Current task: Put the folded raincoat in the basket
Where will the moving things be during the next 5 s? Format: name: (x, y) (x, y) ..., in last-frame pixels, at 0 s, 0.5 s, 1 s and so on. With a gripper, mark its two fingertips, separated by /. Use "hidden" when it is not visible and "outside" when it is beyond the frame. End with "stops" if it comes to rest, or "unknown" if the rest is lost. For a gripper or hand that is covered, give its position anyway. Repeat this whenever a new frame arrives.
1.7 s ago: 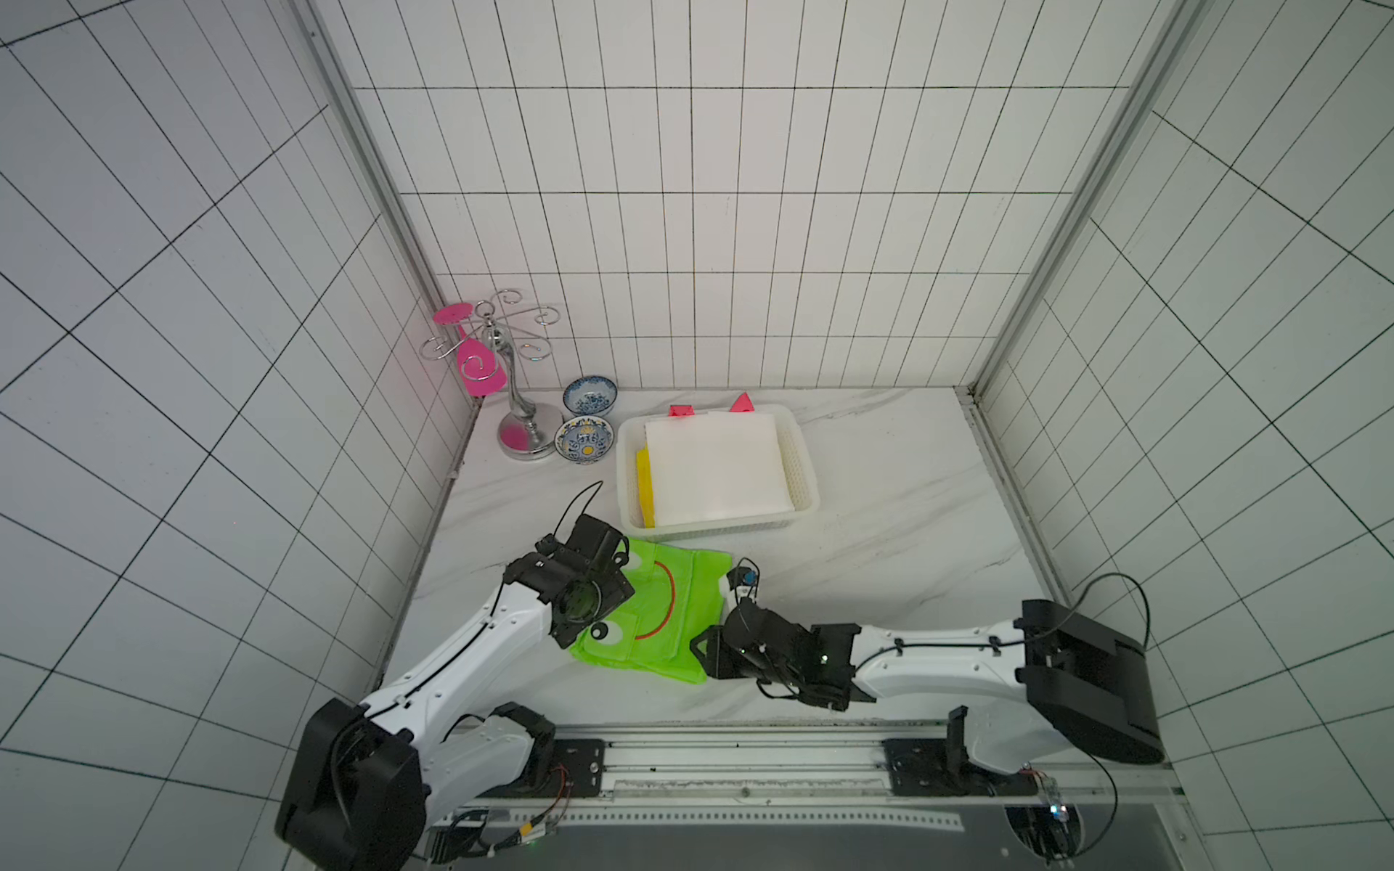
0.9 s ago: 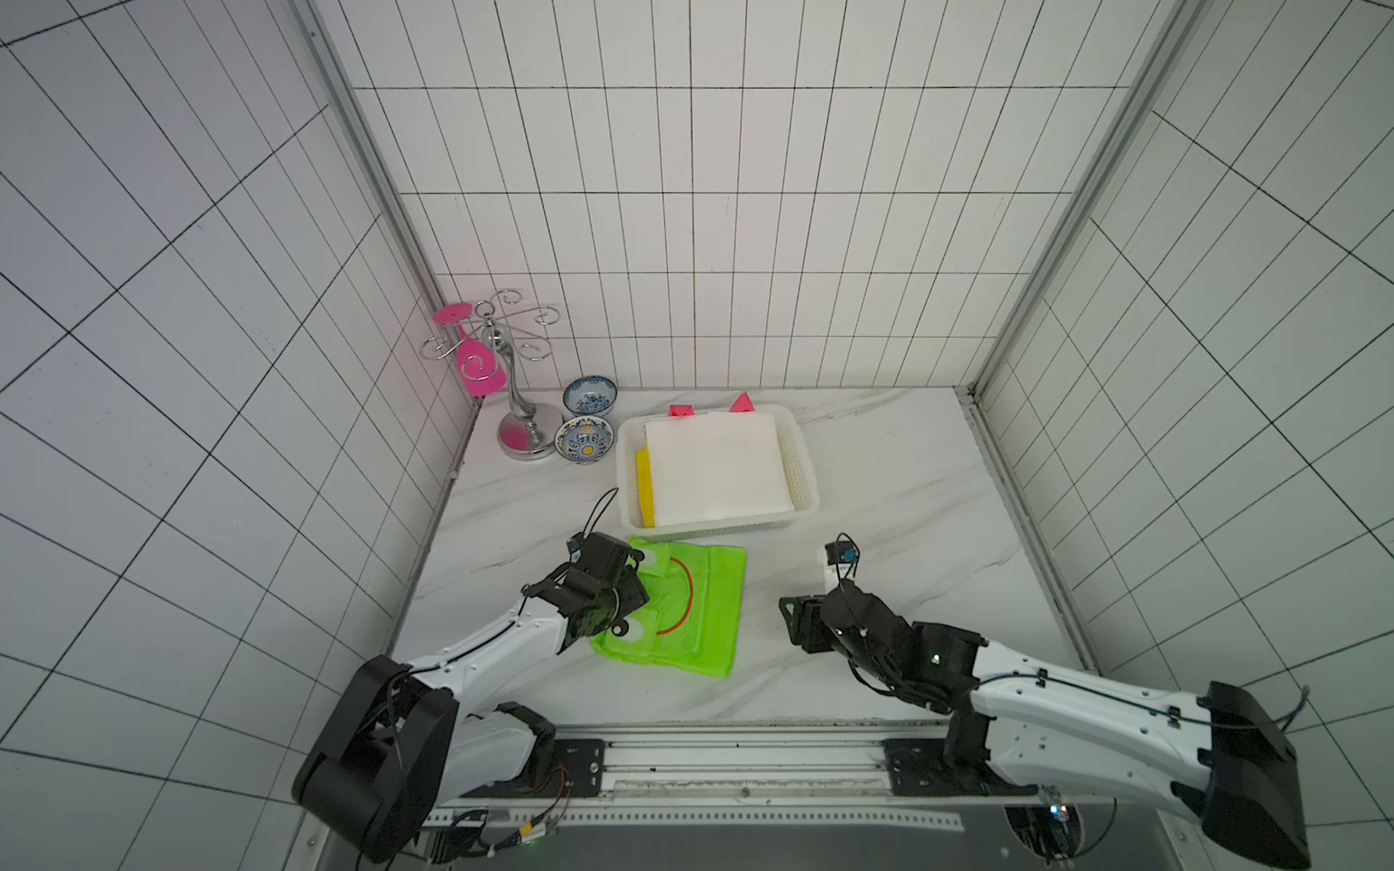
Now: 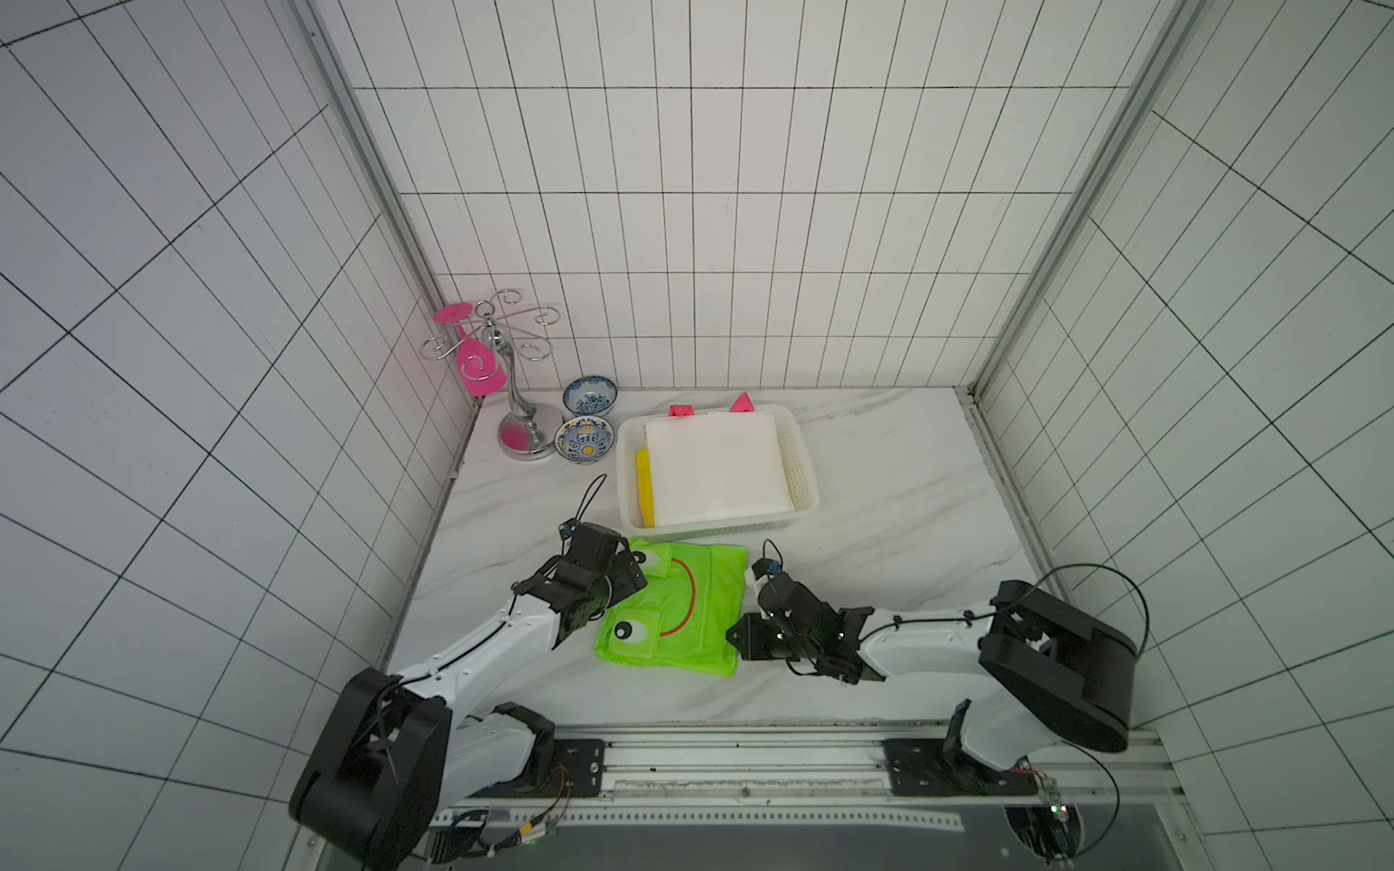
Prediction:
green frog folded raincoat: (673, 605) (680, 620) (687, 631) (690, 631) (690, 631) (690, 628) (694, 630) (699, 633) (704, 636) (722, 581) (754, 494)
robot's left gripper: (597, 593)/(637, 570) (625, 584)/(660, 567) (638, 567)/(675, 554) (594, 601)/(628, 572) (610, 689)/(642, 655) (643, 658)/(661, 637) (635, 638)/(636, 638) (649, 629)/(650, 629) (660, 626)/(661, 626) (665, 577)/(666, 577) (704, 472)/(704, 472)
robot's right gripper: (727, 637)/(731, 637) (677, 685)/(685, 679) (710, 664)/(730, 649) (764, 592)/(793, 585) (741, 605)/(767, 601) (719, 600)/(736, 601) (718, 619)/(724, 619) (741, 610)/(764, 615) (731, 612)/(733, 613) (754, 560)/(755, 560) (803, 465)/(804, 465)

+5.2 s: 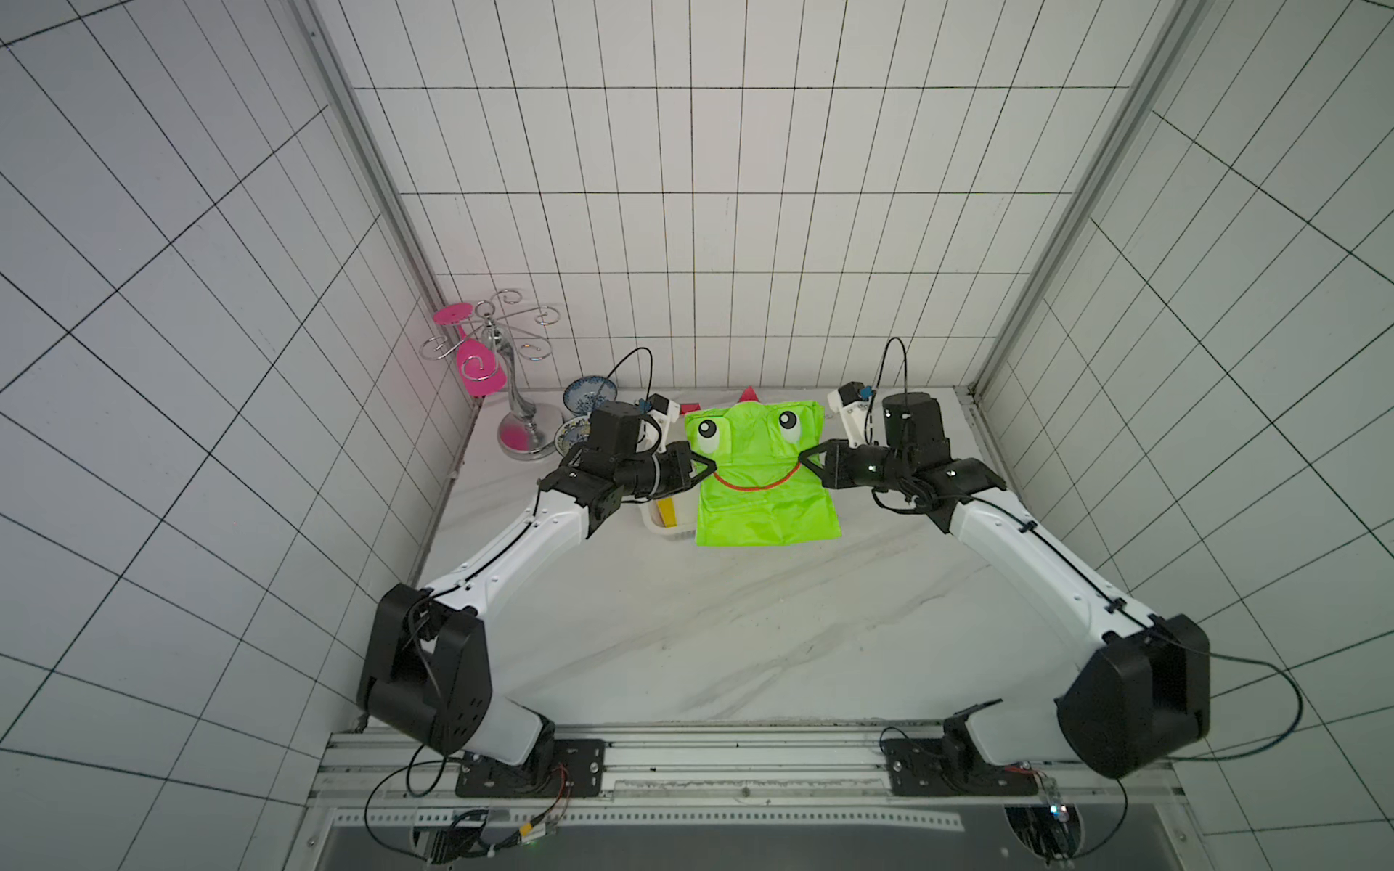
green frog folded raincoat: (762, 473) (746, 467) (734, 464) stops
robot's left gripper: (711, 465)/(712, 465) (697, 438)/(697, 438) (692, 467)/(693, 467) (691, 471)/(693, 470) (647, 460)/(660, 453) (674, 437)/(687, 433) (687, 499)/(693, 498) (662, 509)/(669, 508) (592, 494)/(639, 486) (551, 518)/(606, 518) (534, 501)/(586, 498)
robot's right gripper: (804, 455)/(806, 455) (780, 421)/(782, 421) (770, 450)/(771, 450) (770, 452)/(773, 452) (804, 432)/(815, 434) (758, 429)/(765, 431) (765, 503)/(766, 504) (772, 516)/(776, 516) (837, 511)/(887, 508) (902, 540)/(963, 543) (923, 518)/(978, 530)

